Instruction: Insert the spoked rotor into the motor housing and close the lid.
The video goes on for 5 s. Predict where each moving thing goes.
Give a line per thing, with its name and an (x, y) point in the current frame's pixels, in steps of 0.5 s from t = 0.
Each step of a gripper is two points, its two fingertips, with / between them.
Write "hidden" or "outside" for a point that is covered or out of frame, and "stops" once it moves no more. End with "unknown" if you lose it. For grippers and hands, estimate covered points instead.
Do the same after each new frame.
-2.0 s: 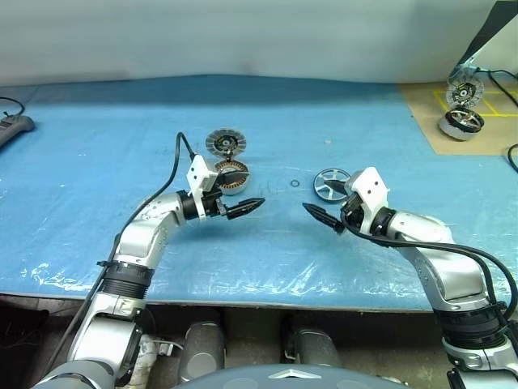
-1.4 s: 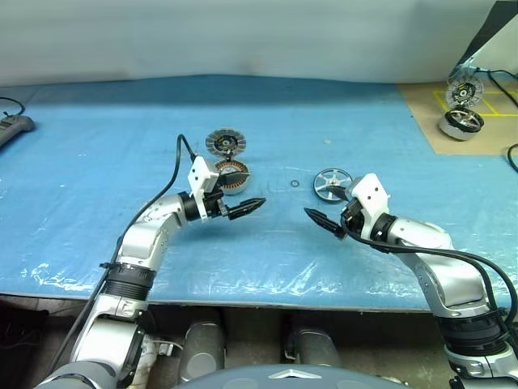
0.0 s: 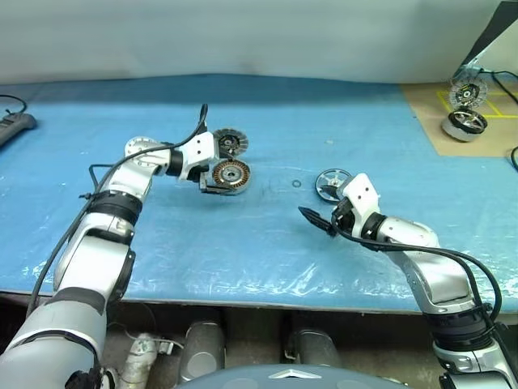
motor housing with copper windings: (232, 177) (232, 177) (232, 177) (232, 177) (232, 177) (232, 177) (237, 178) (243, 192) (248, 204) (253, 216) (251, 216)
round silver motor lid: (227, 143) (227, 143) (227, 143) (227, 143) (227, 143) (232, 139) (236, 144) (243, 158) (251, 169) (260, 181) (257, 179)
left gripper: (233, 157)/(236, 189) (237, 171)/(234, 201) (239, 169)/(238, 199) (241, 162)/(242, 193) (238, 167)/(237, 198) (240, 169)/(237, 200) (242, 172)/(236, 195) (244, 187)/(237, 212) (247, 202)/(239, 229) (250, 216)/(242, 245) (241, 210)/(244, 238)
right gripper: (320, 187)/(298, 207) (323, 191)/(301, 211) (325, 193)/(303, 212) (328, 194)/(305, 213) (330, 197)/(307, 215) (332, 200)/(308, 216) (333, 199)/(308, 216) (332, 201)/(307, 217) (331, 202)/(305, 219) (329, 203)/(304, 221) (319, 187)/(292, 204)

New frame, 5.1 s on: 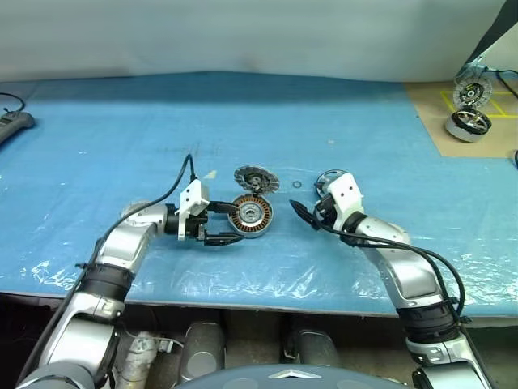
small dark ring washer: (295, 183) (295, 183) (295, 183) (295, 183) (295, 184) (294, 185) (294, 191) (289, 212) (263, 207) (256, 204) (248, 209)
left gripper: (240, 208)/(244, 237) (233, 210)/(241, 234) (228, 212)/(236, 234) (225, 212)/(234, 233) (223, 214)/(232, 235) (222, 216)/(231, 238) (223, 217)/(231, 239) (223, 212)/(232, 238) (208, 188)/(219, 211) (182, 173)/(196, 190) (212, 214)/(223, 238)
right gripper: (317, 183)/(290, 200) (307, 179)/(283, 192) (303, 180)/(281, 189) (298, 184)/(285, 190) (295, 184)/(288, 188) (294, 183)/(291, 187) (295, 189)/(292, 194) (292, 208)/(287, 215) (266, 203)/(263, 211) (259, 200)/(256, 207) (249, 204)/(248, 212)

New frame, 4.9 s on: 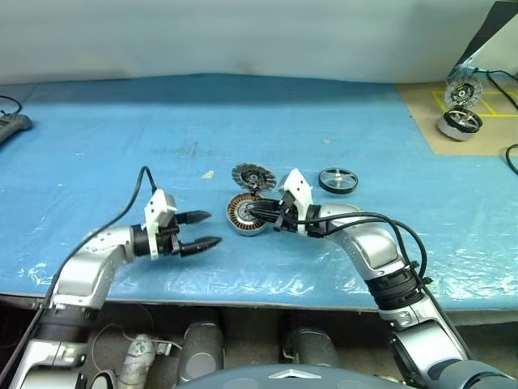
left gripper: (212, 215)/(223, 239) (210, 209)/(223, 233) (210, 207)/(222, 231) (210, 207)/(222, 232) (210, 208)/(223, 232) (211, 208)/(223, 232) (211, 209)/(224, 232) (212, 209)/(224, 233) (212, 207)/(224, 231) (210, 203)/(223, 226) (211, 200)/(224, 223)
right gripper: (249, 204)/(248, 211) (249, 206)/(247, 213) (247, 205)/(245, 212) (247, 205)/(244, 212) (248, 205)/(246, 212) (253, 197)/(247, 216) (255, 193)/(248, 209) (251, 198)/(249, 204) (255, 198)/(253, 202) (285, 187)/(283, 191) (311, 163)/(309, 167)

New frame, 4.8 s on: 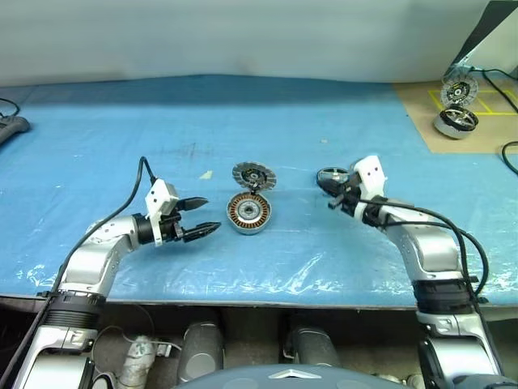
spoked rotor: (338, 181) (338, 181) (338, 182) (340, 182) (341, 184) (319, 193) (298, 202) (280, 207) (267, 207) (254, 207) (250, 210)
left gripper: (209, 200)/(222, 224) (214, 200)/(226, 223) (215, 202)/(227, 225) stops
right gripper: (320, 180)/(317, 184) (302, 143)/(299, 147) (324, 161)/(319, 169) (341, 173)/(334, 184) (343, 178)/(338, 187) (322, 187)/(317, 197) (300, 196)/(297, 206) (285, 198)/(281, 211) (277, 197)/(271, 211) (268, 195)/(260, 211) (264, 189)/(254, 207)

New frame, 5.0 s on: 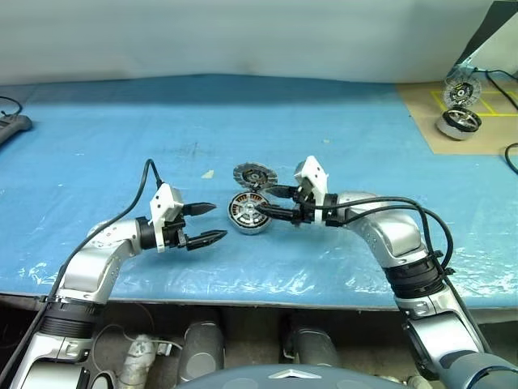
round silver motor lid: (257, 176) (257, 176) (257, 176) (257, 176) (254, 186) (251, 198) (248, 206) (248, 208) (249, 207) stops
left gripper: (217, 206)/(228, 232) (216, 207)/(227, 233) (216, 208)/(227, 234) (216, 203)/(228, 227) (216, 202)/(228, 225) (217, 202)/(228, 225) (217, 203)/(228, 226) (217, 202)/(228, 226) (216, 191)/(227, 213) (217, 173)/(229, 193) (232, 180)/(242, 202)
right gripper: (264, 189)/(254, 207) (252, 196)/(249, 203) (256, 200)/(254, 205) (294, 191)/(292, 194) (286, 190)/(284, 193) (264, 192)/(262, 196) (259, 203)/(258, 207) (273, 202)/(271, 206) (301, 202)/(299, 206) (316, 221)/(314, 224) (319, 221)/(317, 224)

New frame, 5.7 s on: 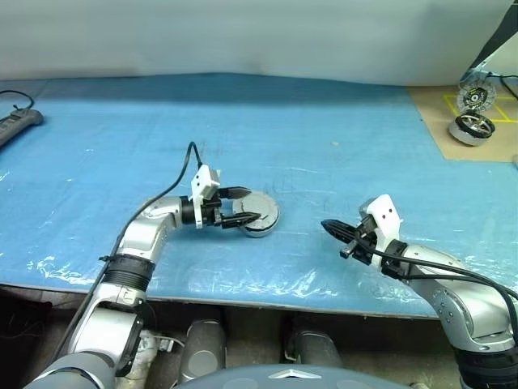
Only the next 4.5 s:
motor housing with copper windings: (257, 216) (258, 220) (260, 226) (260, 229) (259, 229) stops
round silver motor lid: (255, 211) (260, 216) (263, 221) (264, 224) (259, 224) (256, 223) stops
left gripper: (252, 191)/(261, 216) (258, 199)/(265, 217) (262, 204)/(266, 214) (261, 202)/(263, 207) (248, 192)/(250, 197) (230, 231)/(232, 236) (217, 241)/(219, 246) (220, 238)/(223, 243) (225, 233)/(228, 238) (229, 229)/(231, 234)
right gripper: (323, 220)/(321, 224) (323, 220)/(321, 223) (323, 221)/(321, 224) (324, 219)/(321, 223) (314, 210)/(310, 217) (274, 200)/(263, 226) (264, 206)/(255, 233) (259, 206)/(252, 234) stops

